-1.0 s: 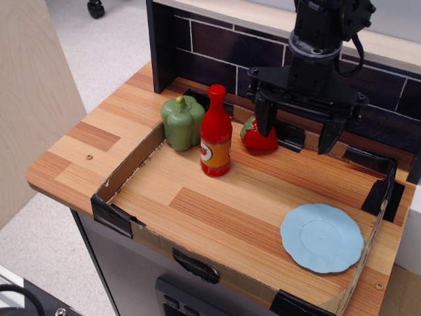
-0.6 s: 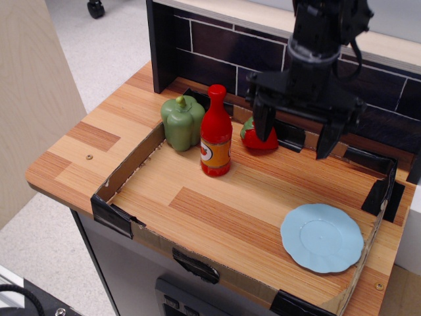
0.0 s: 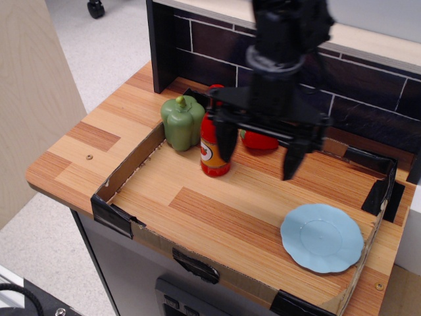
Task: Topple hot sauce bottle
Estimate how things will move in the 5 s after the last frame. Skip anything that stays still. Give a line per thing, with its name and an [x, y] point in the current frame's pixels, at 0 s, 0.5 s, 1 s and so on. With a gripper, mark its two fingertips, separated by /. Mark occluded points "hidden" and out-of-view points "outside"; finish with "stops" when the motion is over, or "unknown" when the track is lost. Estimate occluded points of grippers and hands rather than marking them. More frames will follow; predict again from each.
red hot sauce bottle: [216, 135] [216, 135] [216, 135] [217, 135] [222, 136] [228, 160] [237, 203] [232, 220] [223, 222] [219, 221] [218, 221]
black robot gripper: [226, 162]/[287, 180] [193, 118]/[255, 129] [191, 104]/[251, 111] [199, 100]/[251, 105] [216, 109]/[242, 112] [222, 124]/[250, 128] [237, 159]/[265, 164] [233, 178]/[258, 183] [216, 183]/[238, 188] [208, 171]/[248, 181] [214, 153]/[268, 165]

